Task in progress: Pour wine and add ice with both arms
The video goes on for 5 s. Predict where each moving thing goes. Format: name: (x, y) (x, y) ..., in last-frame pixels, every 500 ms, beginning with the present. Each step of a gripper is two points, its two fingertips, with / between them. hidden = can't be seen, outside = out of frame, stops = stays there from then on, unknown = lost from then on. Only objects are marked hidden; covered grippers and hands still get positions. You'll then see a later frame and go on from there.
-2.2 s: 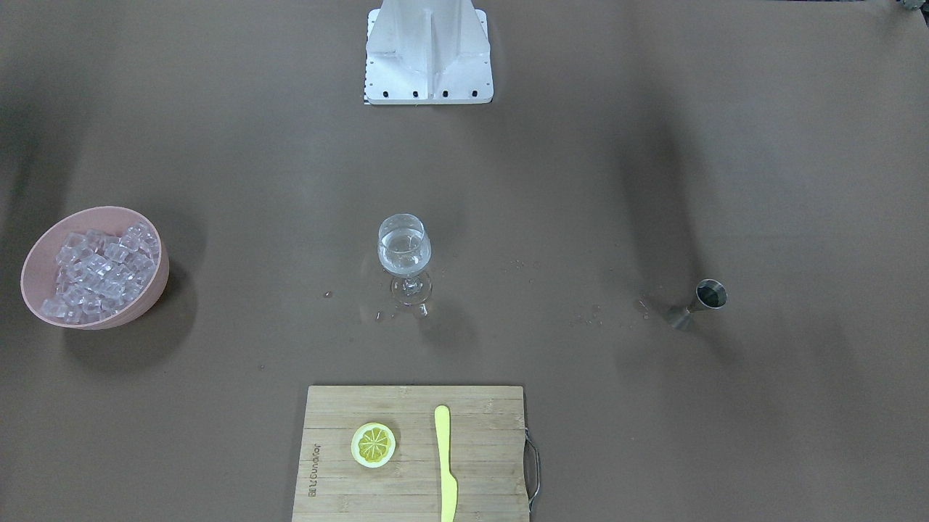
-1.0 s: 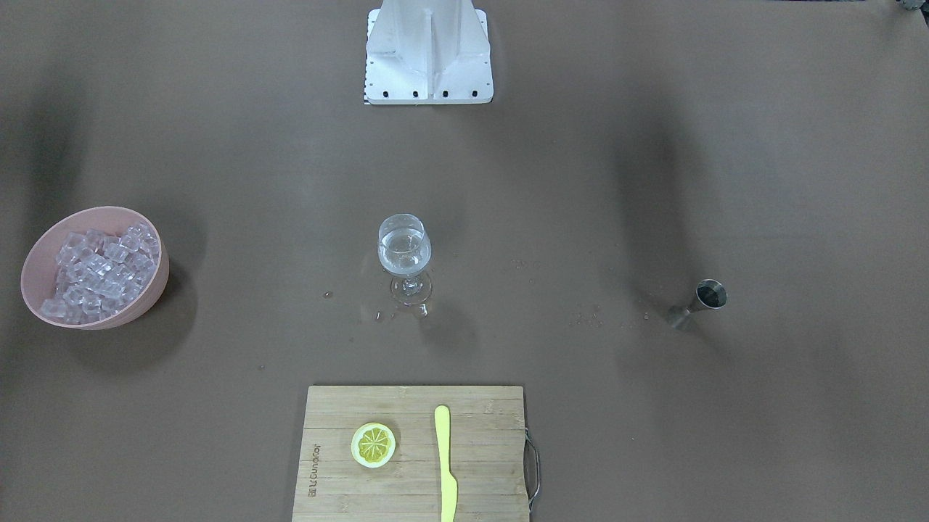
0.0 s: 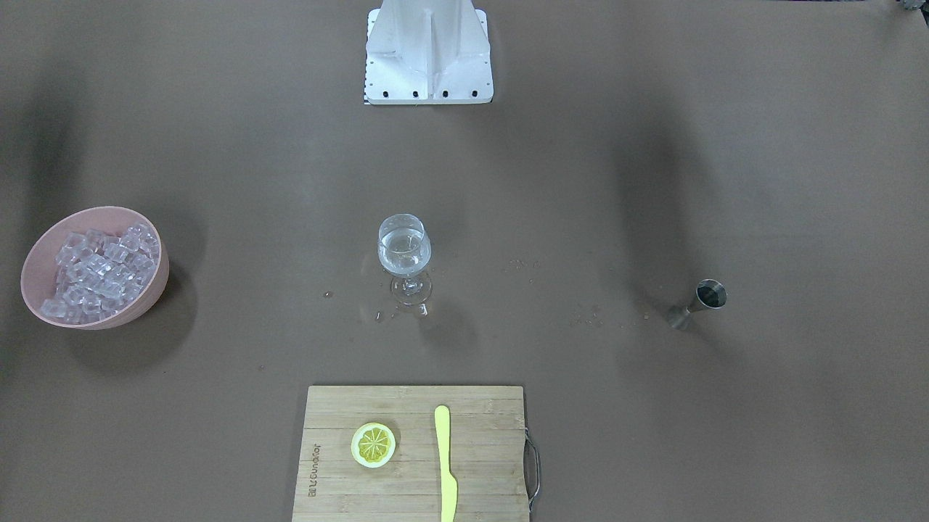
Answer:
robot's left gripper: outside outside (907, 225)/(846, 204) (794, 235)/(737, 223) (756, 242)/(700, 243) (757, 262)/(705, 270) (755, 280)/(706, 292) (742, 289)/(694, 301) (735, 297)/(688, 309) (726, 303)/(680, 316) (719, 303)/(674, 316)

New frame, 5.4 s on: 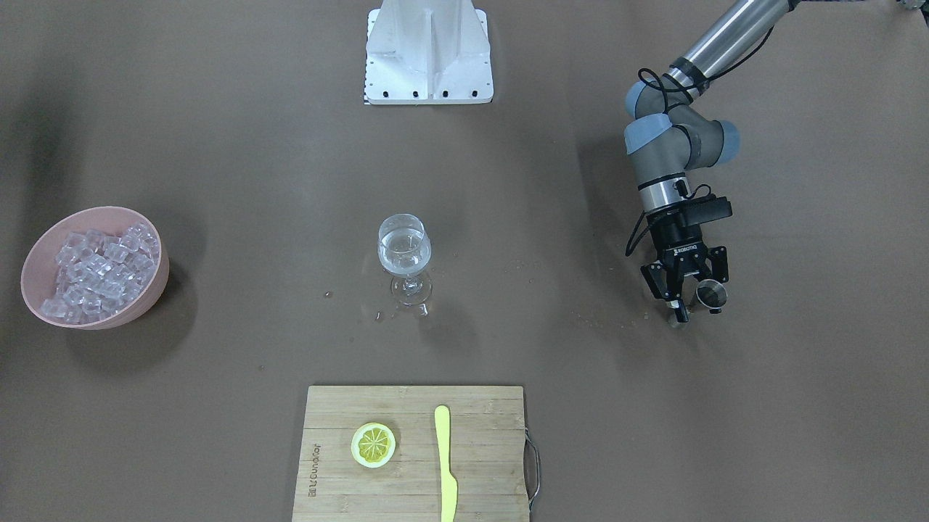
steel jigger: (698, 303) (698, 303) (662, 286) (605, 258) (548, 231) (510, 213) (485, 201) (459, 189) (451, 193) (446, 199) (443, 203)
robot's left gripper: (715, 307)/(678, 318) (703, 314)/(690, 318) (690, 311)/(677, 314) (636, 298)/(621, 295) (543, 262)/(530, 254) (499, 232)/(488, 221) (477, 224)/(468, 213) (457, 209)/(447, 198) (445, 213)/(435, 203) (447, 220)/(437, 210) (447, 223)/(436, 214)

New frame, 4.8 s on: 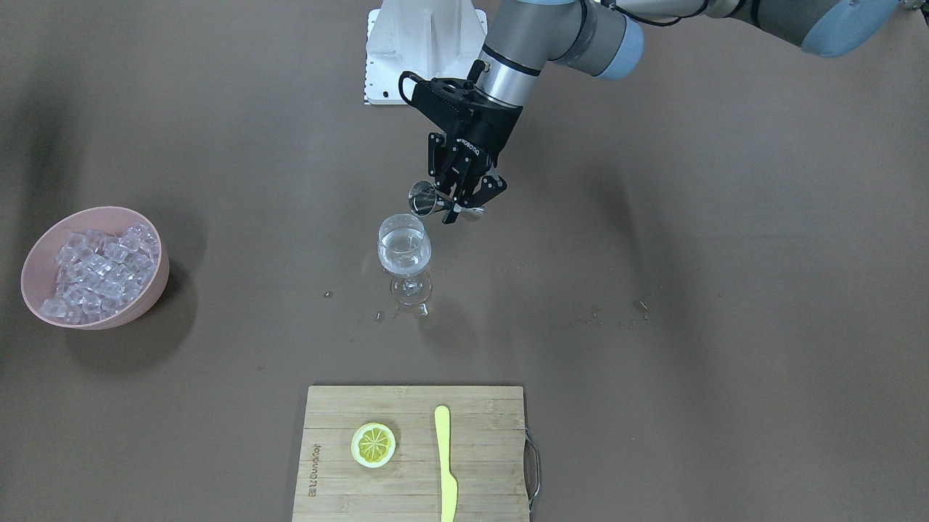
robot's left gripper: (446, 222)/(436, 213) (446, 223)/(436, 214) (447, 222)/(437, 212) (444, 220)/(434, 211) (445, 223)/(435, 213) (452, 226)/(442, 217) (457, 224)/(447, 215) (455, 225)/(446, 216) (455, 229)/(446, 221) (462, 233)/(453, 225) (459, 224)/(452, 216)

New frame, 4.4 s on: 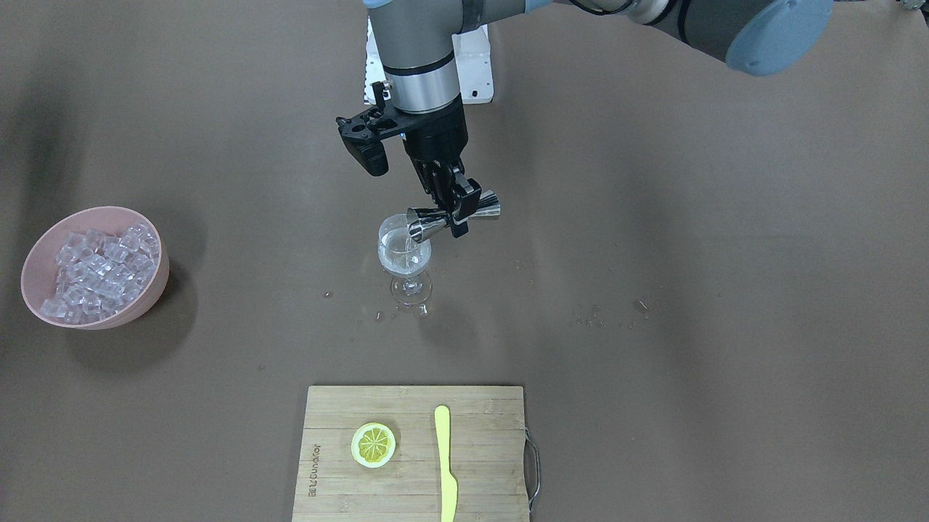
steel jigger: (453, 216) (449, 205) (445, 195) (447, 194) (455, 203) (465, 211) (500, 228) (536, 244) (605, 251) (698, 252) (724, 262)
robot's left gripper: (460, 234)/(451, 225) (461, 226)/(453, 218) (453, 212)/(447, 205) (451, 207)/(445, 200) (453, 208)/(448, 201) (469, 232)/(463, 225) (515, 263)/(507, 254) (540, 266)/(530, 256) (599, 264)/(585, 255) (683, 268)/(667, 262) (769, 288)/(754, 287)

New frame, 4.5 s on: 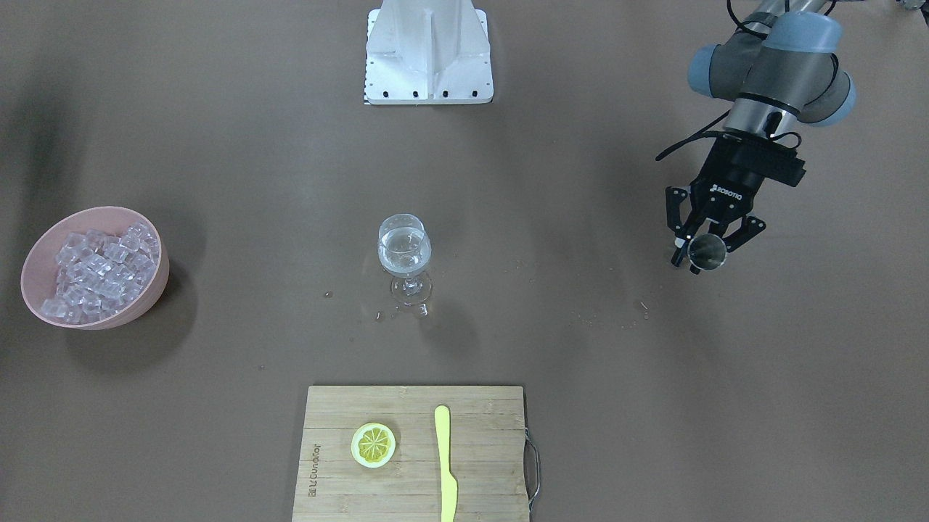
steel jigger: (703, 252) (726, 263) (749, 273) (772, 284) (764, 287) (754, 288) (743, 286) (733, 284) stops
robot's left gripper: (688, 270)/(672, 264) (773, 288)/(758, 288) (778, 289)/(765, 291) (773, 296)/(761, 299) (764, 301)/(751, 305) (756, 299)/(744, 302) (744, 296)/(731, 299) (744, 291)/(720, 297) (754, 281)/(708, 292) (760, 271)/(711, 281) (765, 248)/(711, 255)

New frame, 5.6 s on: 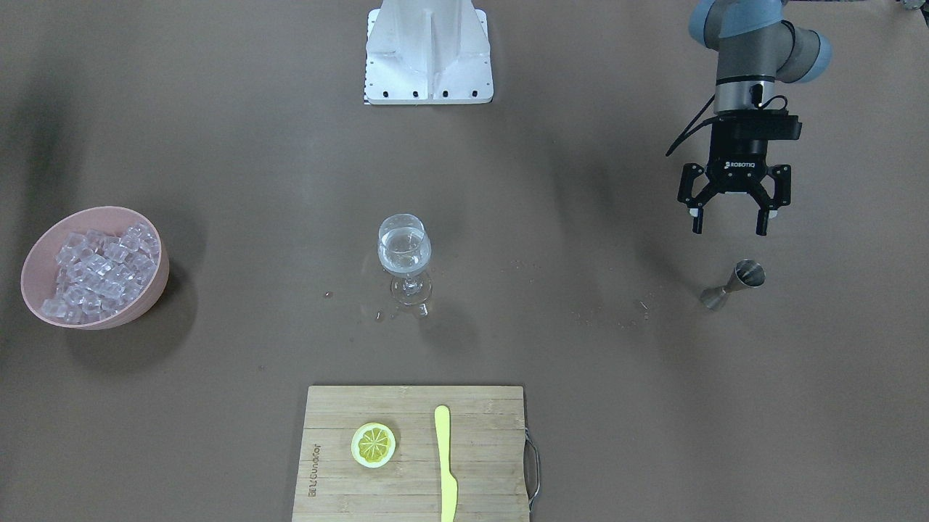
robot's left gripper: (754, 233)/(696, 232) (798, 236)/(736, 231) (886, 222)/(816, 211) outside/(878, 183) outside outside outside stops
robot's right gripper: outside outside outside outside outside outside outside outside (7, 240)/outside (97, 255)/(31, 254) (118, 272)/(57, 271)

